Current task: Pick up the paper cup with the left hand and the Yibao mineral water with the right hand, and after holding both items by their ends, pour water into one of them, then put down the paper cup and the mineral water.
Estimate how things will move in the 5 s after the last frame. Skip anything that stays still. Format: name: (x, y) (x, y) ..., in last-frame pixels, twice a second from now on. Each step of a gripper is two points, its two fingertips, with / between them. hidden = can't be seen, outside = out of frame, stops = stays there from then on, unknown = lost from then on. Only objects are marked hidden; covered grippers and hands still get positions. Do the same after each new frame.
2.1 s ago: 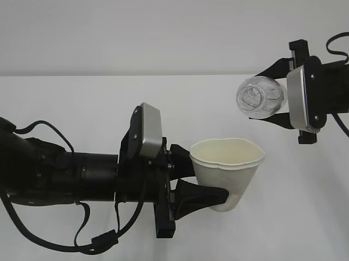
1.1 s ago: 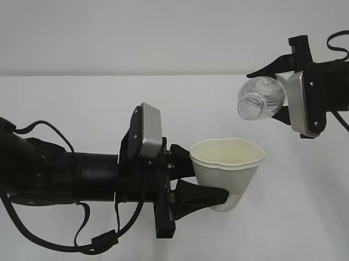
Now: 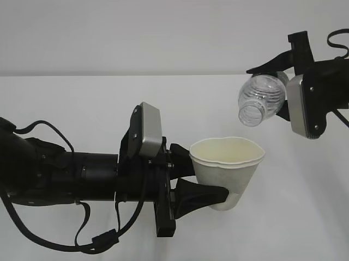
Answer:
robot's left gripper: (219, 173)/(226, 195) (219, 173)/(226, 194) (219, 174)/(226, 194) (220, 172)/(227, 192) (220, 170)/(227, 193) (220, 170)/(227, 194) (227, 176)/(234, 202) (226, 173)/(234, 198) stops
robot's right gripper: (254, 102)/(249, 74) (254, 100)/(249, 72) (254, 97)/(249, 69) (252, 96)/(247, 67) (250, 94)/(246, 66) (250, 93)/(246, 65) stops

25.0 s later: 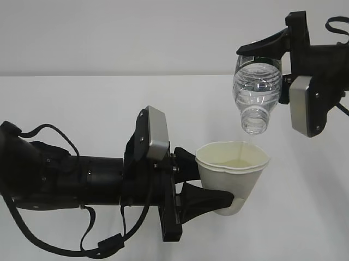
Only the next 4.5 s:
clear plastic water bottle: (257, 85) (257, 85) (257, 85) (257, 85) (257, 85) (257, 84) (257, 83) (257, 80) (256, 76) (257, 66)
robot's right gripper: (245, 80)/(240, 53) (244, 79)/(240, 53) (244, 79)/(240, 53) (244, 78)/(240, 52) (244, 78)/(240, 52) (244, 78)/(239, 52) (244, 79)/(240, 52) (243, 79)/(240, 51) (242, 78)/(240, 48) (241, 73)/(243, 43)

